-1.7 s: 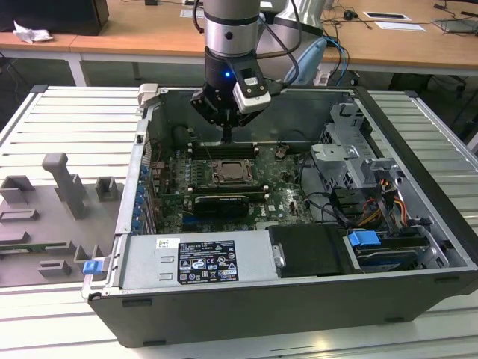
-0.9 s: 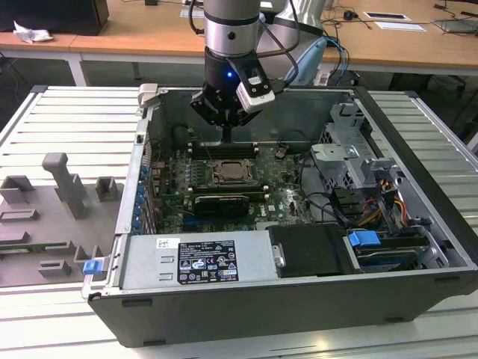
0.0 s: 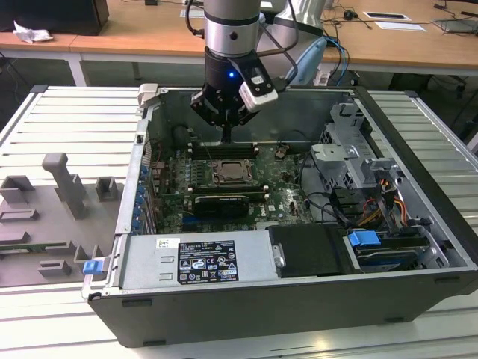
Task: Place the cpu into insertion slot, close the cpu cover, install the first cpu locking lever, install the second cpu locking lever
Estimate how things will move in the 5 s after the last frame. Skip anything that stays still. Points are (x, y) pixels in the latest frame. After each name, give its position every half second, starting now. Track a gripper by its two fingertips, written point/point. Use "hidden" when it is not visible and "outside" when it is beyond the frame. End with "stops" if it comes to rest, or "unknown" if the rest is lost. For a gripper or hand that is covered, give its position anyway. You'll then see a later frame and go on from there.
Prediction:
gripper: (226, 143)/(225, 143) (226, 143)/(225, 143) (225, 143)/(225, 143) (222, 144)/(222, 144) (217, 144)/(217, 144) (213, 146)/(213, 146) (200, 147)/(200, 147) (194, 148)/(193, 148) (193, 147)/(193, 147) (193, 145)/(193, 145) (201, 141)/(201, 141)

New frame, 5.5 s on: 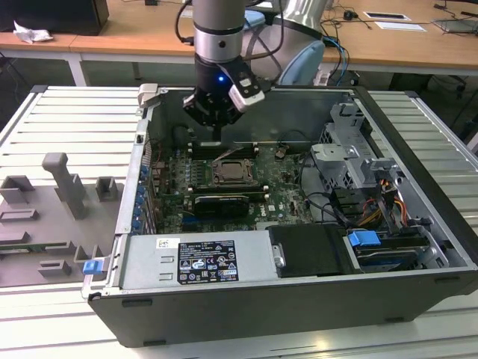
gripper: (217, 142)/(217, 142) (229, 142)/(228, 142) (229, 144)/(229, 144) (230, 148)/(230, 148) (230, 150)/(230, 150) (232, 151)/(232, 151) (234, 154)/(234, 154) (236, 156)/(236, 156) (237, 157)/(237, 157) stops

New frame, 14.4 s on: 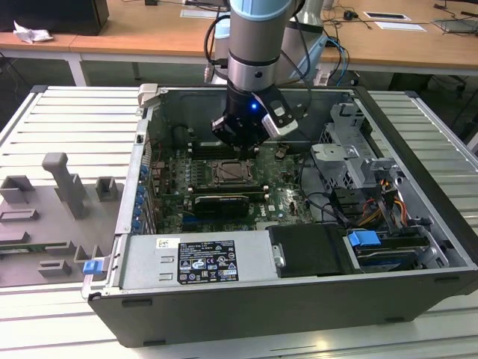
gripper: (242, 161)/(242, 161) (242, 160)/(242, 160) (243, 162)/(242, 162) (243, 163)/(243, 163) (243, 163)/(243, 163) (240, 165)/(239, 165) (238, 165)/(238, 165) (237, 167)/(237, 167) (232, 173)/(232, 173) (226, 179)/(226, 179) (222, 182)/(222, 182)

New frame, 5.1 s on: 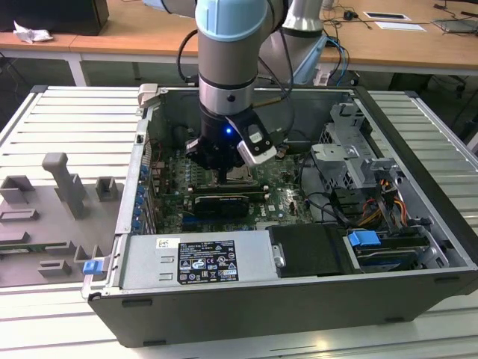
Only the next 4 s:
gripper: (222, 183)/(221, 183) (221, 187)/(221, 187) (219, 186)/(219, 186) (218, 185)/(218, 185) (216, 186)/(216, 186) (213, 187)/(213, 187) stops

